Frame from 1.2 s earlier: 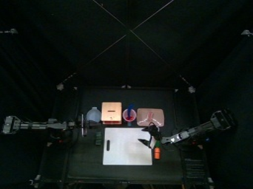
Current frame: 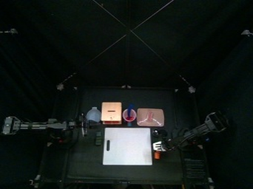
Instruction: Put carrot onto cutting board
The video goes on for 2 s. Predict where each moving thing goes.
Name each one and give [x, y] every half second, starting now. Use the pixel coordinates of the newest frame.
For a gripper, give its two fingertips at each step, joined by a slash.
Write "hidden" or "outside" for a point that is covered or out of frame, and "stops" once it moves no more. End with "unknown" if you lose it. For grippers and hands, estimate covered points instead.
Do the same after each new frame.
orange toy carrot: [157, 150] [150, 148] [143, 145] [133, 144] [128, 144]
robot's right gripper: [153, 150]/[161, 149] [151, 154]/[159, 153] [141, 151]/[147, 150] [127, 146]/[133, 145] [125, 146]/[132, 145]

